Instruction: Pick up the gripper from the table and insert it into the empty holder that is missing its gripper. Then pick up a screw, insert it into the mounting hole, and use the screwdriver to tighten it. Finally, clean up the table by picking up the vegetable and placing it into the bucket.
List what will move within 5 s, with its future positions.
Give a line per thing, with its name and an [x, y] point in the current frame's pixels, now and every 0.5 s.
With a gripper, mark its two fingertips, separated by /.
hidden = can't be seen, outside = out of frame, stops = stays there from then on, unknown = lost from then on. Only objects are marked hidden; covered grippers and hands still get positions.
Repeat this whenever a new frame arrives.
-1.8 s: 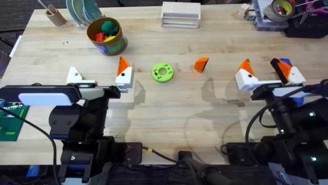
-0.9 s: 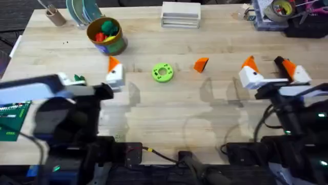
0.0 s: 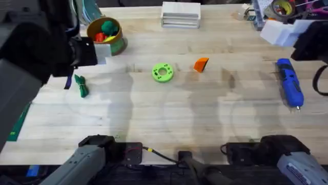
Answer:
left gripper: [57, 45]/[101, 41] [61, 62]/[98, 55] [64, 79]/[94, 68] [66, 86]/[90, 78] [64, 47]/[98, 44] [73, 14]/[112, 16] [80, 1]/[122, 6] outside [69, 0]/[131, 0] [75, 34]/[133, 28] [81, 45]/[135, 40]

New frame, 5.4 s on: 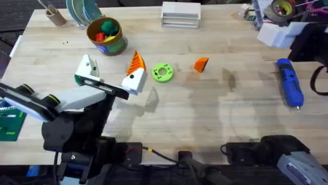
left gripper: [86, 54]/[136, 50] [96, 64]/[141, 61] [99, 67]/[142, 63] [99, 67]/[142, 63] [104, 66]/[148, 67] [121, 67]/[162, 82] [131, 68]/[170, 92] [133, 69]/[172, 95] stops
right gripper: [264, 24]/[290, 24] [264, 24]/[290, 24] [264, 24]/[290, 24] [264, 24]/[290, 24] [264, 24]/[290, 24] [264, 24]/[290, 24] [253, 29]/[277, 28] [234, 39]/[254, 36] [199, 67]/[217, 57] [196, 68]/[214, 57] [197, 69]/[213, 58]

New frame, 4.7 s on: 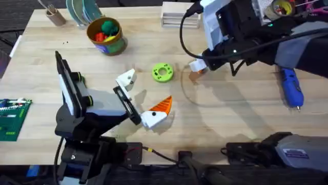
orange gripper finger with black pad: [201, 65] [201, 65] [201, 65] [201, 65] [202, 64] [203, 61] [203, 47] [189, 49] [173, 58] [156, 67] [154, 73]
right gripper: [196, 69]/[213, 58] [197, 70]/[213, 58] [198, 69]/[211, 59] [199, 68]/[210, 60] [200, 67]/[207, 61] [202, 61]/[207, 58] [202, 41]/[206, 44] [190, 42]/[192, 48] [173, 51]/[176, 58] [157, 61]/[159, 67] [155, 67]/[158, 73]

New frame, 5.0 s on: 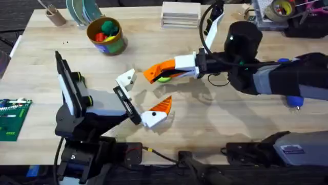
orange gripper finger with black pad: [154, 73] [148, 77] [144, 76] [140, 75] [136, 75] [132, 75] [132, 76] [137, 79] [143, 81] stops
left gripper: [133, 69]/[172, 95] [133, 69]/[172, 95] [132, 69]/[171, 94] [131, 68]/[170, 93] [129, 68]/[169, 92] [127, 67]/[167, 90] [127, 67]/[168, 90] [133, 69]/[172, 97] [156, 70]/[174, 103] stops
right gripper: [155, 67]/[158, 73] [150, 70]/[154, 76] [146, 68]/[150, 75] [142, 67]/[145, 75] [136, 68]/[140, 75] [130, 68]/[134, 76] [130, 69]/[134, 77] [136, 72]/[141, 81] [140, 67]/[151, 75] [142, 68]/[151, 75] [143, 69]/[151, 76]

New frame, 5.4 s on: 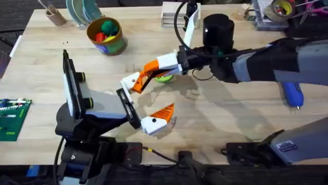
orange gripper finger with black pad: [142, 81] [135, 78] [128, 75] [124, 73] [126, 74] [129, 74] [133, 75] [140, 79] [146, 83] [149, 87] [152, 91]
left gripper: [154, 71]/[174, 103] [146, 69]/[170, 93] [138, 67]/[165, 84] [133, 65]/[162, 79] [135, 66]/[163, 81] [141, 66]/[165, 84] [147, 67]/[167, 87] [155, 74]/[172, 99] [163, 81]/[177, 110] [166, 86]/[177, 116] [168, 91]/[178, 122]
right gripper: [144, 70]/[151, 76] [138, 67]/[144, 74] [131, 63]/[137, 72] [127, 62]/[133, 71] [128, 62]/[134, 71] [132, 58]/[140, 68] [137, 51]/[148, 65] [150, 44]/[164, 52] [162, 39]/[179, 42] [171, 50]/[186, 48] [166, 63]/[181, 55]

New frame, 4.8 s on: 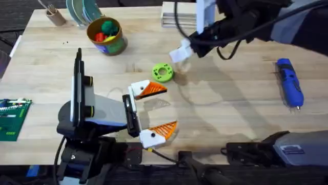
green ring-shaped screw holder: [162, 72] [162, 72] [162, 72] [162, 72] hidden hidden hidden hidden [162, 72] [164, 69] [168, 65]
right gripper: [172, 58]/[187, 52] [156, 70]/[173, 60] [155, 75]/[171, 64] [153, 78]/[169, 65] [153, 81]/[168, 68] [154, 80]/[168, 68] [155, 80]/[168, 68] [155, 79]/[167, 68] [156, 78]/[167, 67] [159, 76]/[170, 65] [163, 71]/[174, 60]

